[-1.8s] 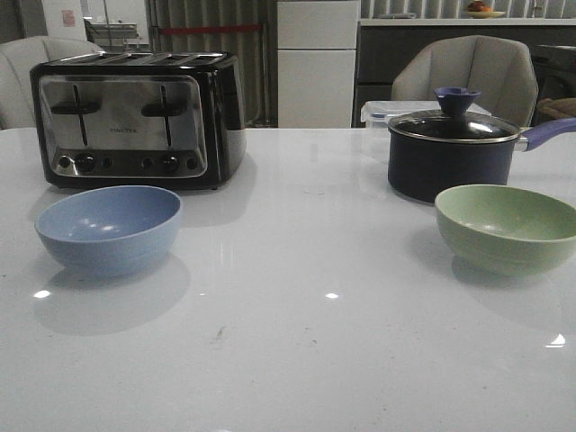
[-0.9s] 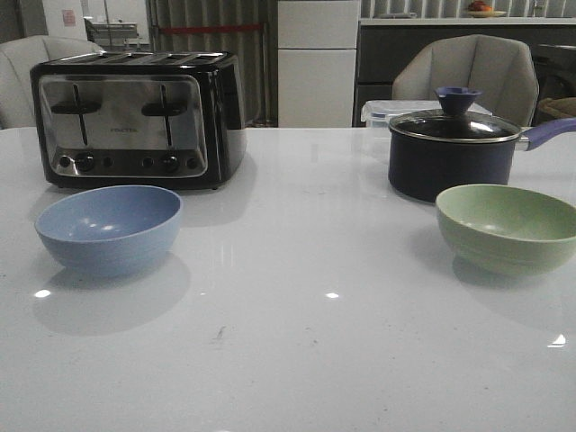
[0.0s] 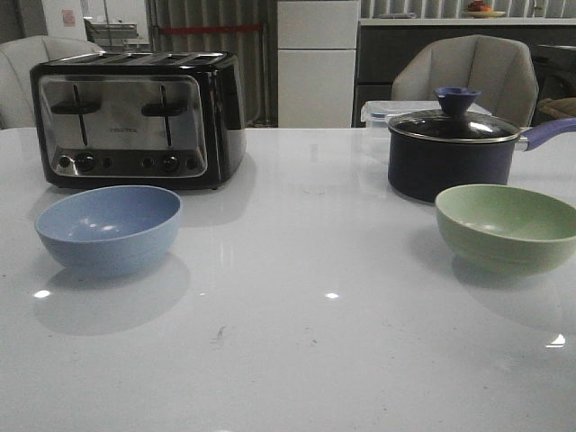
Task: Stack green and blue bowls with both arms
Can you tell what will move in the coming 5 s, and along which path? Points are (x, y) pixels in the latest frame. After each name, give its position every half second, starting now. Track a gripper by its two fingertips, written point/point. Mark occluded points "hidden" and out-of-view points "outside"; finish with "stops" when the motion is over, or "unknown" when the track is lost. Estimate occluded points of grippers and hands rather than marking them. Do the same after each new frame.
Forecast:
green bowl: (508, 229) (508, 229) (508, 229) (508, 229) (508, 229) (502, 227) (451, 199) (334, 222) (278, 257) (275, 274) (275, 277)
robot's right gripper: outside outside outside outside (533, 215)/outside (539, 235)/(574, 238) (530, 213)/(550, 214) (352, 215)/(370, 215) (325, 273)/(343, 271) (319, 208)/(365, 201) (399, 79)/(450, 68)

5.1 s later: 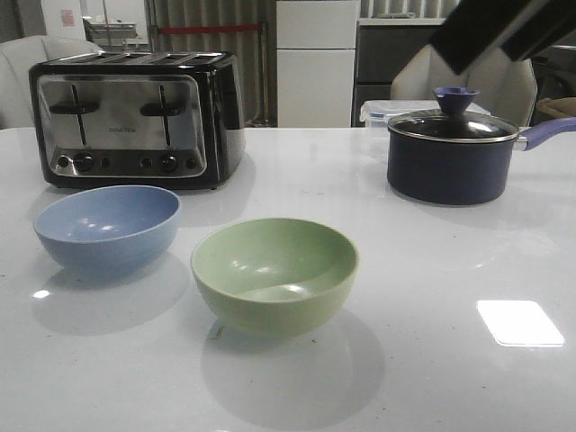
blue bowl: (108, 230) (108, 230) (108, 230) (103, 230) (151, 178) (212, 114) (272, 208) (274, 247) stops
robot's left gripper: outside outside outside/(53, 206) (43, 239)/(70, 241) (47, 210)/(59, 210) (157, 113)/(168, 112) (230, 205)/(241, 207) (223, 218)/(256, 224) (154, 76)/(193, 77) outside outside
robot's right gripper: (440, 65)/(490, 54) (534, 35)/outside (534, 35)/outside (534, 35)/outside (534, 35)/outside (534, 36)/outside (534, 36)/outside (534, 36)/outside (534, 36)/outside (539, 37)/outside (563, 69)/outside

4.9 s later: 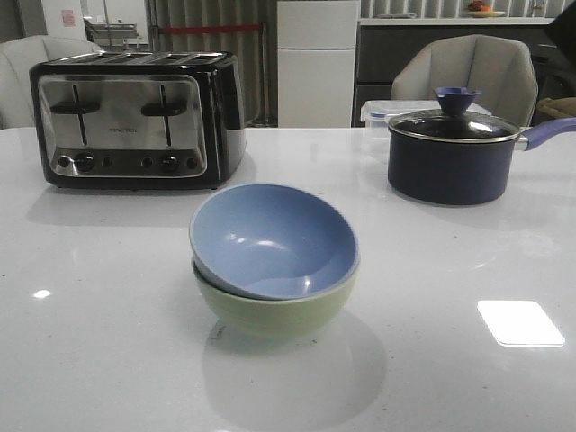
robot's right gripper: (563, 56)/outside outside outside outside outside outside outside outside outside outside outside

